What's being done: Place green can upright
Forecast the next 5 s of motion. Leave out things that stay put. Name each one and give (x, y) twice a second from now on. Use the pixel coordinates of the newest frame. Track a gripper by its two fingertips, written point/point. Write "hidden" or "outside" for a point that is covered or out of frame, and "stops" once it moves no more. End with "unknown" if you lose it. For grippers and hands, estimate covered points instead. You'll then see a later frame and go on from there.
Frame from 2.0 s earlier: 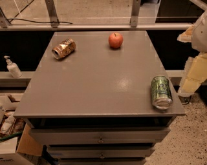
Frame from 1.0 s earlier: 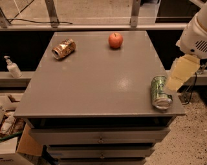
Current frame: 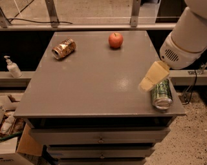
green can: (161, 92) (161, 92) (161, 92) (161, 92) (161, 92) (161, 92) (161, 92) (158, 94) (157, 95) (152, 85) (146, 72)
robot gripper: (142, 89)/(184, 58) (135, 86)/(186, 64) (132, 82)/(187, 69) (132, 83)/(185, 71) (132, 84)/(182, 77) (132, 85)/(182, 82) (136, 87)/(179, 86) (144, 91)/(169, 90) (145, 92)/(169, 92) (140, 82)/(163, 82) (134, 68)/(155, 70)

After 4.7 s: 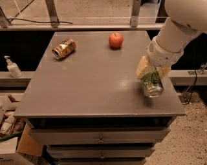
green can: (151, 80) (143, 68) (135, 59) (127, 54) (125, 53) (126, 54) (124, 55) (122, 56) (120, 56) (119, 55) (114, 50)
robot gripper: (138, 77)/(161, 77) (131, 64)/(152, 66) (125, 52)/(143, 58) (118, 45)/(135, 54) (116, 44)/(133, 53) (116, 45)/(132, 53) (115, 49)/(129, 53) (114, 51)/(126, 51) (112, 51)/(124, 51) (110, 51)/(122, 48) (107, 48)/(117, 42)

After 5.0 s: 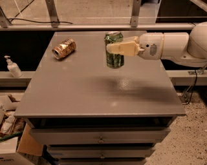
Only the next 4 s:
green can: (114, 50) (112, 51) (109, 54) (107, 57) (107, 59) (108, 60) (110, 62) stops
robot gripper: (107, 48)/(117, 42) (105, 52)/(114, 43) (102, 57)/(111, 45) (101, 60)/(109, 49) (101, 62)/(110, 51) (102, 63)/(111, 52) (104, 64)/(112, 53) (106, 68)/(115, 53) (110, 75)/(121, 49)

